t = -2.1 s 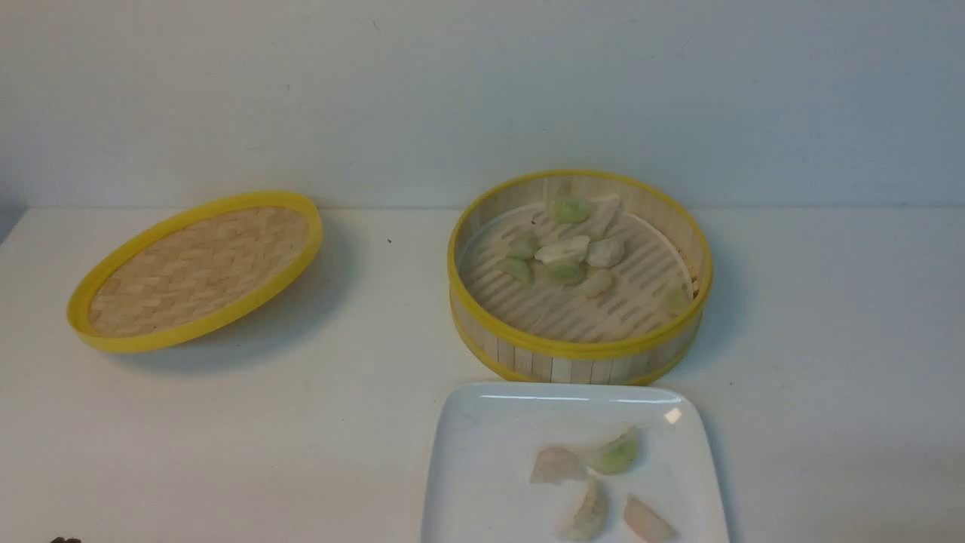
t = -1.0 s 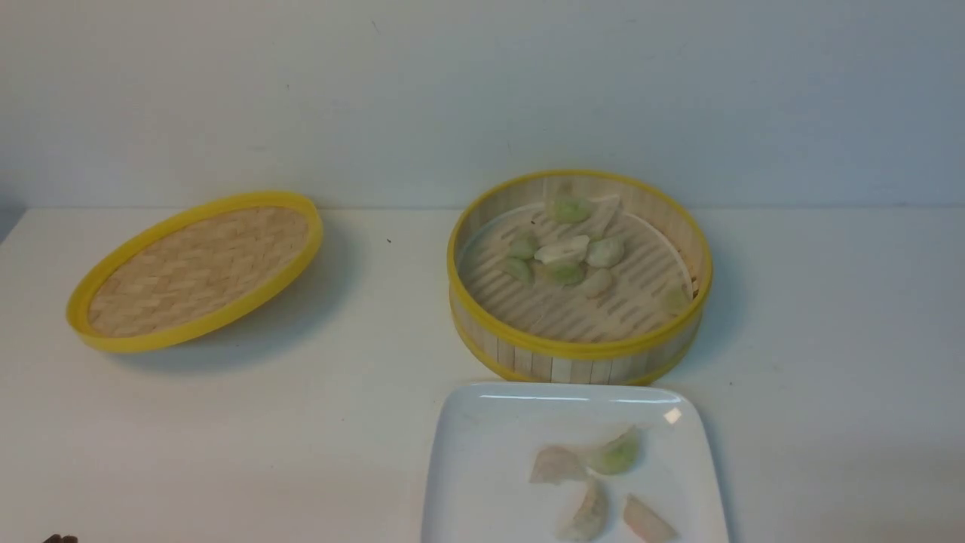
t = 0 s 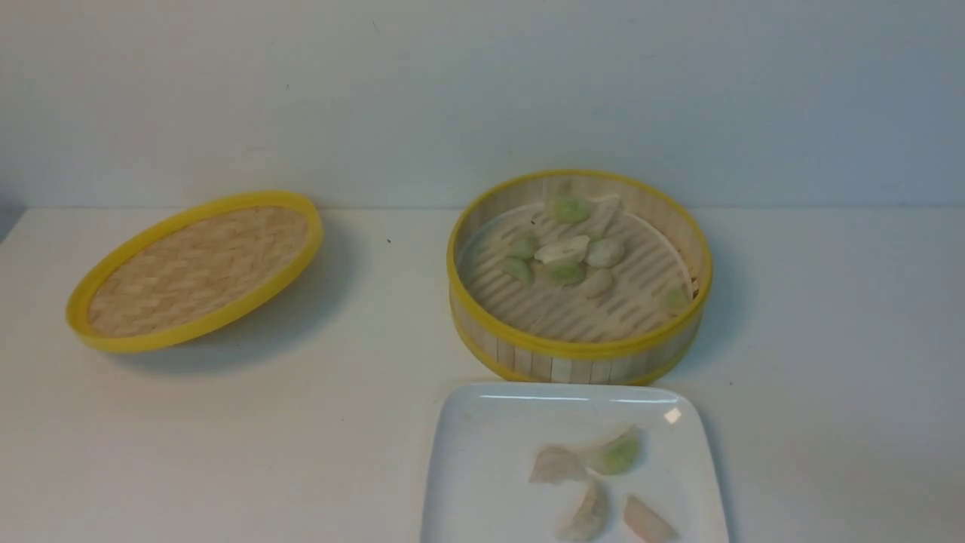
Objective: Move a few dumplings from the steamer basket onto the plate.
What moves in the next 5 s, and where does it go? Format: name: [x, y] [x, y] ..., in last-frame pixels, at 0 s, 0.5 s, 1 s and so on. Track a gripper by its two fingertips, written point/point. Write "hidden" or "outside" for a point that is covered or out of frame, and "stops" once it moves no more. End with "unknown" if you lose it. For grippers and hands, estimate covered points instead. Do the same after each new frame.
pale green dumpling: [523, 246] [523, 246] [523, 246] [523, 246] hidden hidden hidden hidden hidden [539, 429] [540, 415]
robot's left gripper: outside [191, 208]/[191, 208] [479, 228]/[479, 228] [525, 225]/[525, 225] [516, 235]/[526, 244] [512, 248]/[534, 267] [512, 253]/[518, 258] [532, 161]/[540, 165] [557, 360]/[565, 365] [538, 420]/[545, 426] [539, 398]/[555, 412]

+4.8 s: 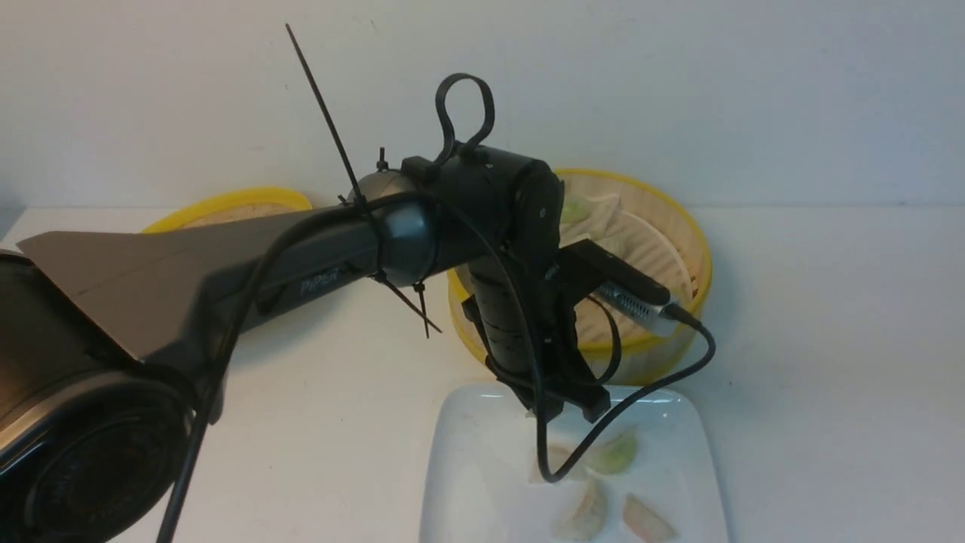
pale pink dumpling: hidden [596, 284] [596, 284] [596, 284] [596, 284] [596, 284] [606, 275] [641, 143] hidden hidden [546, 534]
robot's left gripper: [542, 404]/[550, 410] [531, 372]/[558, 395] [454, 187]/[454, 187] [257, 371]/[257, 371] [160, 464]/[160, 464] [115, 494]/[115, 494] [100, 506]/[100, 506] [105, 492]/[105, 492] [125, 460]/[125, 460] stops
robot's right gripper: outside outside [911, 302]/[911, 302] [709, 213]/[710, 213] [601, 258]/[642, 246] [568, 286]/[616, 272] [586, 287]/[616, 279] [614, 134]/[651, 125] [638, 233]/[679, 214] [592, 506]/[627, 479] [526, 522]/[559, 497]

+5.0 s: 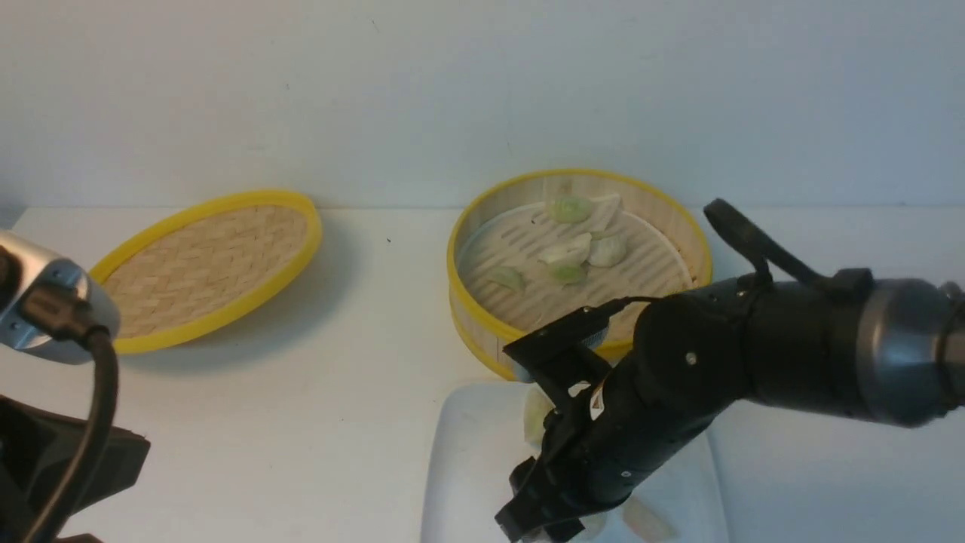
pale pink dumpling: [546, 534] [567, 495] stops
green dumpling: [564, 273] [564, 273] hidden [564, 273] [564, 273] [562, 274] [561, 274] [566, 270] [597, 248] [628, 226] [677, 411]
robot's left gripper: [128, 456]/[128, 456] [128, 456]/[128, 456] [128, 456]/[128, 456] [107, 489]/[107, 489] [106, 490]/[106, 490] [106, 490]/[106, 490] [109, 493]/[109, 493] [112, 498]/[112, 498] [112, 497]/[112, 497] [112, 497]/[112, 497] [120, 503]/[120, 503]
robot's right gripper: [526, 522]/[559, 497] [501, 498]/[548, 465] [528, 269]/[566, 241] [601, 198]/[605, 197] [548, 275]/[583, 261] [550, 274]/[574, 265] [586, 210]/[586, 210] [559, 254]/[581, 246] [552, 276]/[571, 269] [605, 219]/[623, 213] [659, 375]/[678, 369]

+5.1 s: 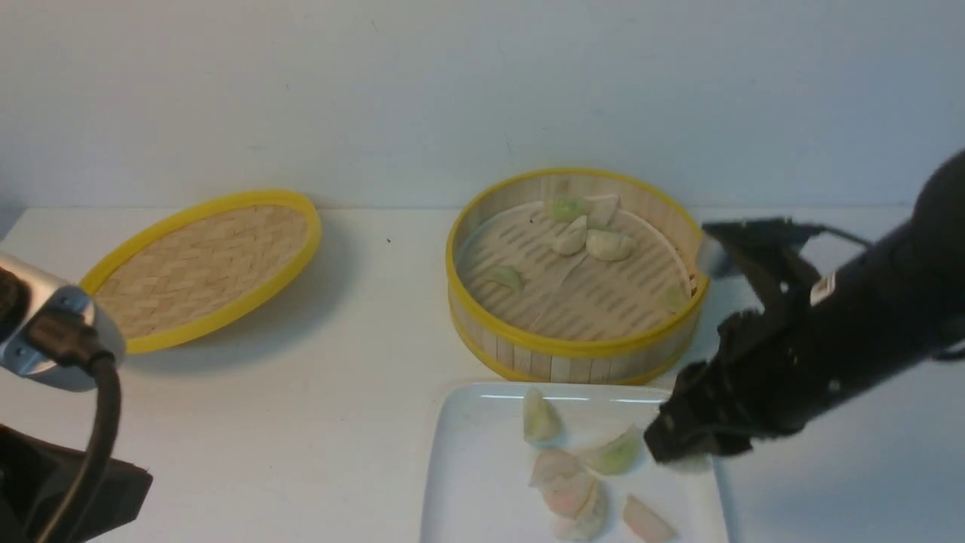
green dumpling: [688, 459] [677, 471] [667, 474] stops
robot's left gripper: [128, 492]/[128, 492] [145, 490]/[145, 490] [148, 499]/[148, 499] [162, 475]/[162, 475] [206, 376]/[206, 376] [215, 351]/[215, 351] [62, 344]/[62, 344] [6, 343]/[6, 343] [13, 339]/[13, 339] [38, 501]/[38, 501] outside
robot's right gripper: [658, 436]/[676, 429] [650, 458]/[669, 452] [643, 459]/[675, 448] [664, 352]/[701, 340] outside outside outside outside outside outside outside

